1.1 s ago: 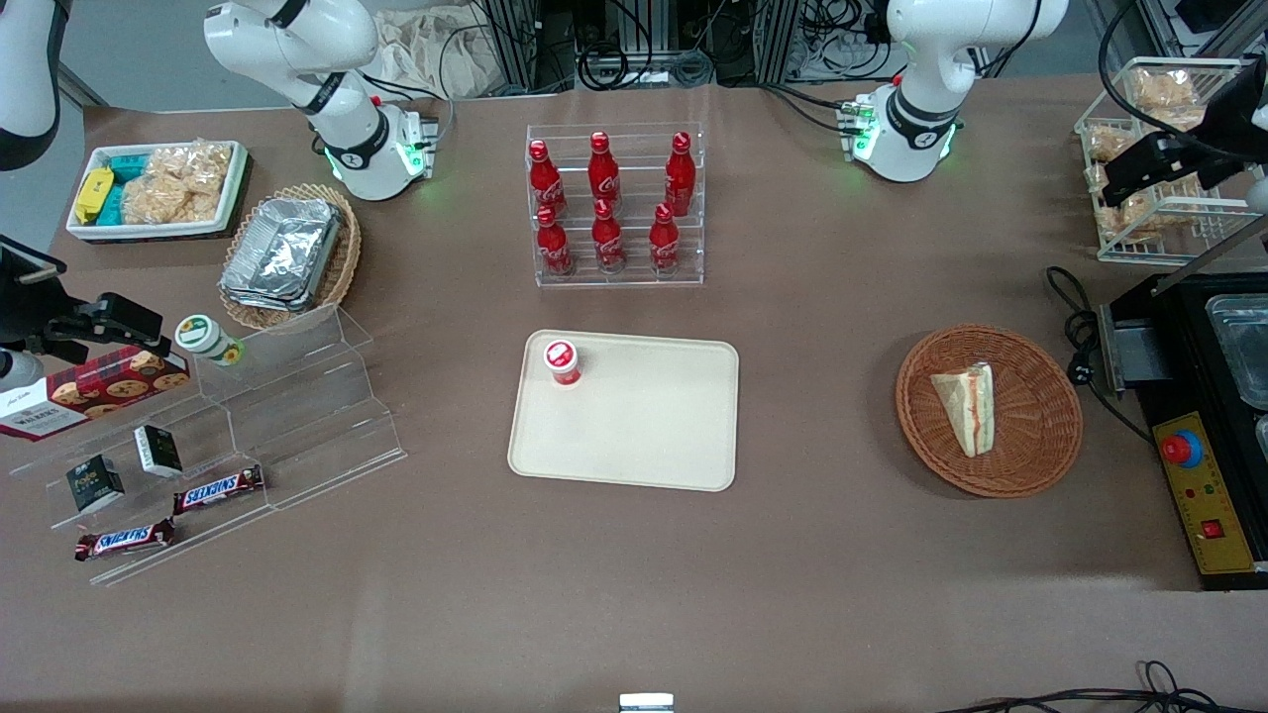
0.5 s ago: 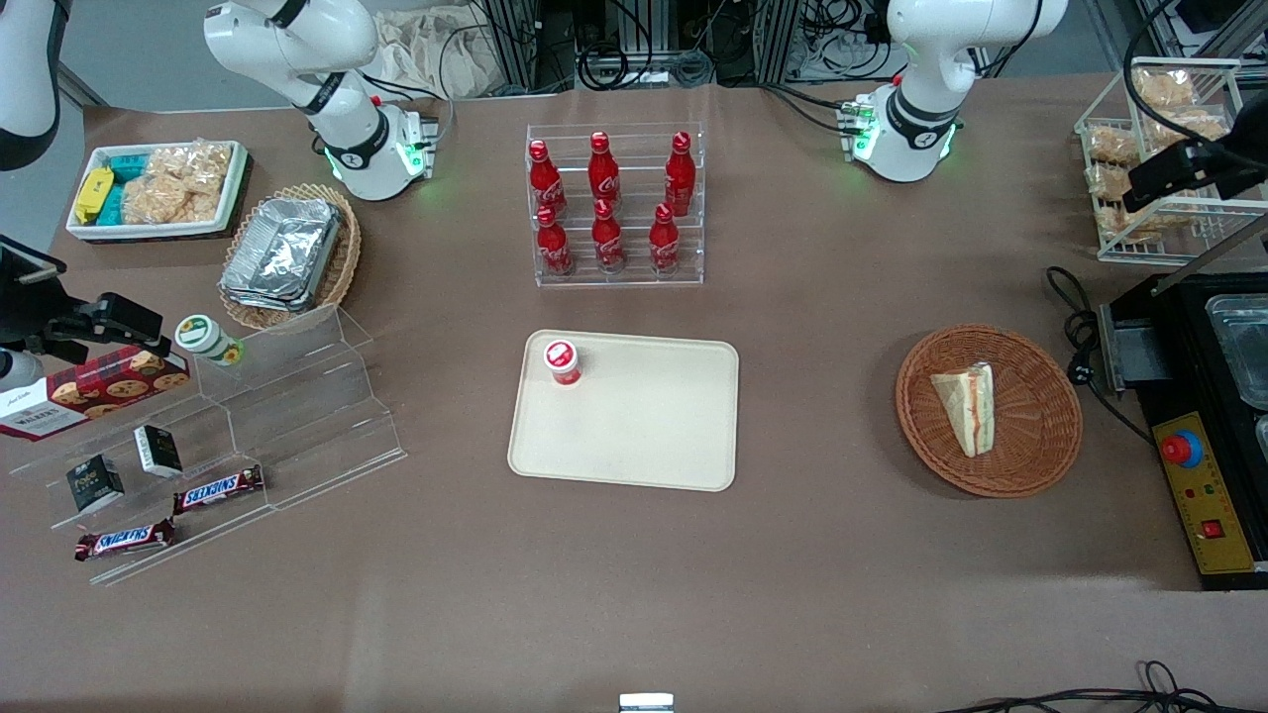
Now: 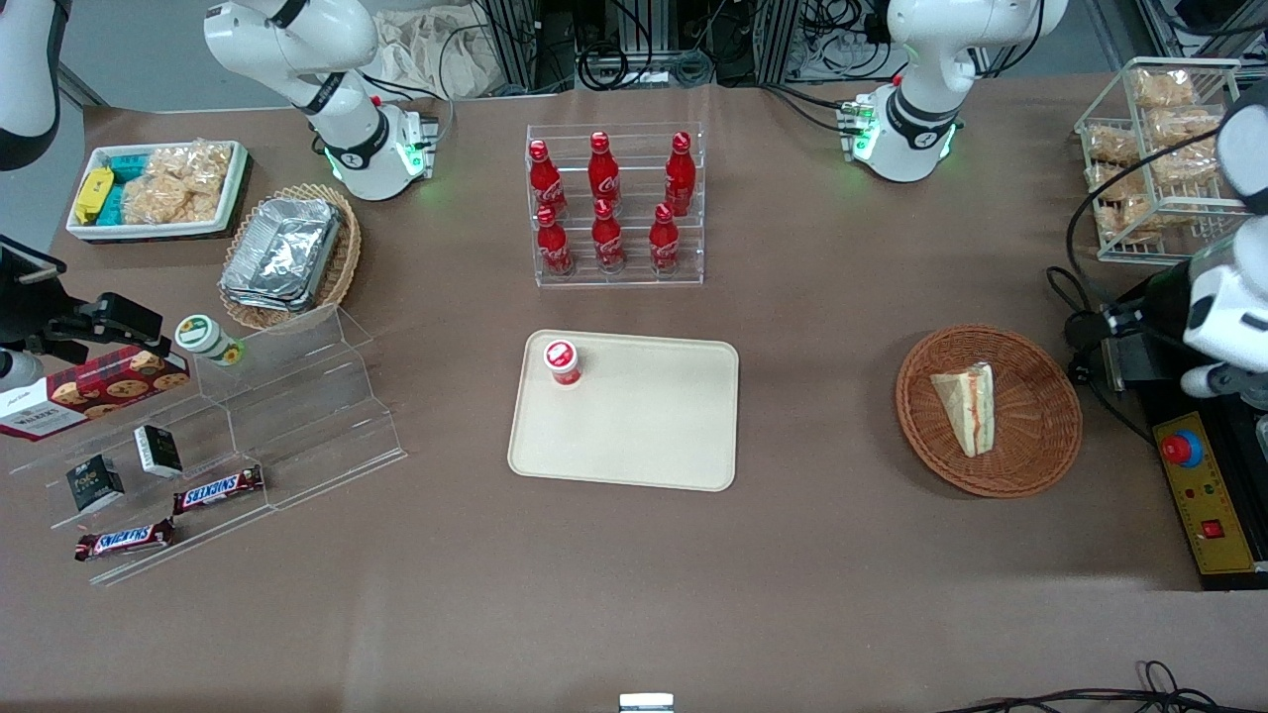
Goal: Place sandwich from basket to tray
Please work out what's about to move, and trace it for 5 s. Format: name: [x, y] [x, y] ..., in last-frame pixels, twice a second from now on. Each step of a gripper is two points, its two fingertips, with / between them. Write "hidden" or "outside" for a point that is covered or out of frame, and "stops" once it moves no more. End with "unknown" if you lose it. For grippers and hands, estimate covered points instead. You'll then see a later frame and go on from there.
wrapped triangular sandwich: [965, 406] [965, 406] [965, 406] [968, 407] [989, 401] [1015, 348] [991, 271] [886, 300] [760, 356] hidden hidden
gripper: [1074, 350]/[1139, 330] [1008, 398]/[1062, 376] [963, 415]/[1013, 396] [957, 409]/[993, 397] [989, 405]/[999, 402] [1046, 343]/[1058, 340] [1019, 253]/[1032, 250] [820, 213]/[832, 209] [719, 321]/[729, 318] [713, 382]/[722, 380] [714, 406]/[722, 403]

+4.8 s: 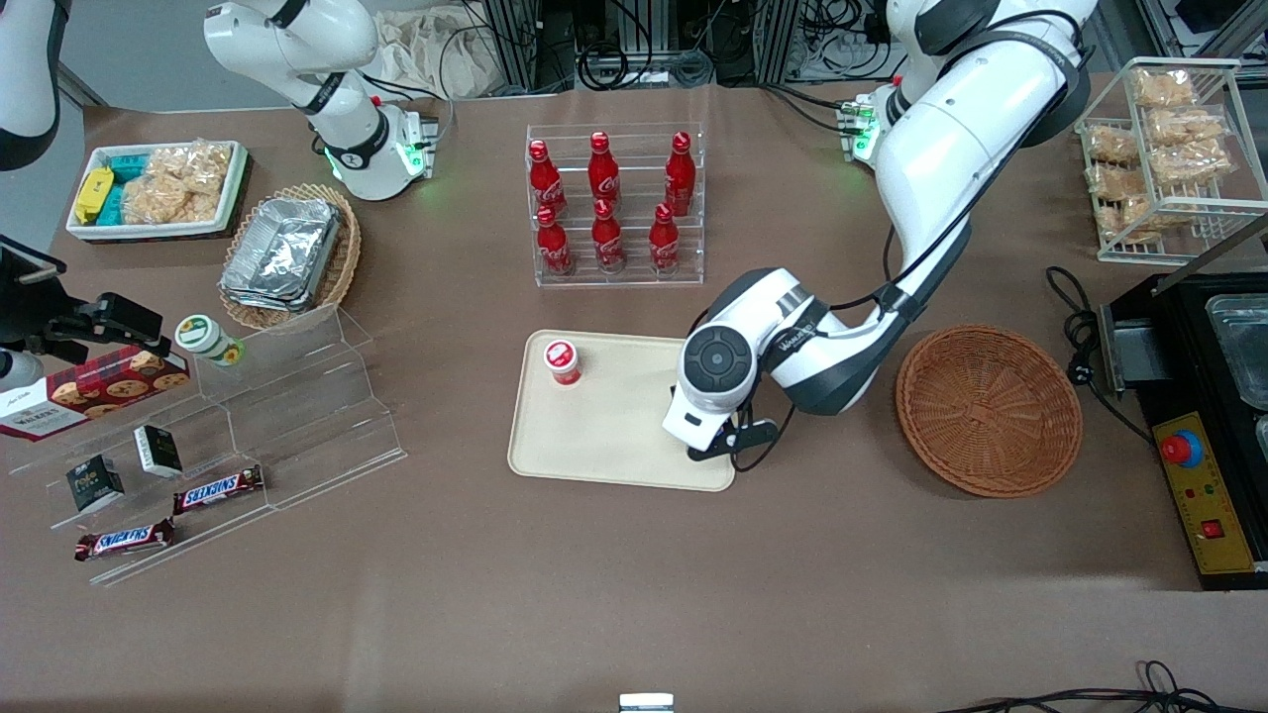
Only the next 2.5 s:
gripper: [711, 397]/[719, 395] [710, 411]/[718, 409] [695, 426]/[725, 414] [722, 431]/[777, 398] [837, 391]/[896, 346] [966, 348]/[1037, 311]

